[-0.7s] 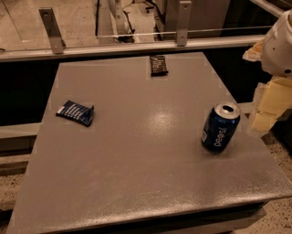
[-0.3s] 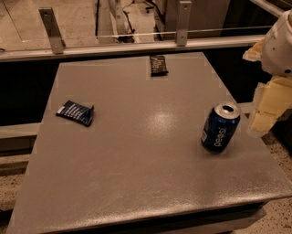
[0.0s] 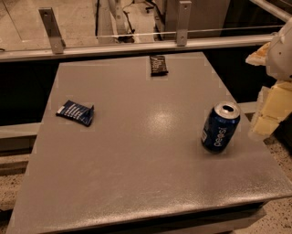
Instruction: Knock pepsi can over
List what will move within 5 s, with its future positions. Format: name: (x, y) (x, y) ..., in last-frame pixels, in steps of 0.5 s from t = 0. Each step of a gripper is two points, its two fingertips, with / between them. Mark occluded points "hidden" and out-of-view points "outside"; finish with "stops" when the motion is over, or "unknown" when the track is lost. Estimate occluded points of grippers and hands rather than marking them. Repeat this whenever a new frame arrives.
blue pepsi can: (221, 128) (221, 128) (221, 128) (221, 128) (221, 128) (221, 128) (221, 128) (201, 130) (169, 151) (143, 173) (144, 171)
robot gripper: (247, 60)/(255, 138) (250, 72)/(255, 147) (244, 85)/(247, 157) (232, 94)/(233, 164) (227, 96)/(226, 166) (229, 99)/(227, 169) (225, 102)/(224, 172) (203, 106)/(199, 177) (174, 97)/(166, 170) (149, 84)/(138, 159) (152, 83)/(138, 157)

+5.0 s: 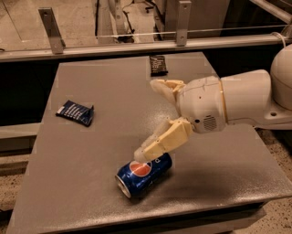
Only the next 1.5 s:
robot gripper: (152, 83)/(138, 157) (170, 81)/(159, 153) (200, 65)/(194, 135) (224, 49)/(222, 118)

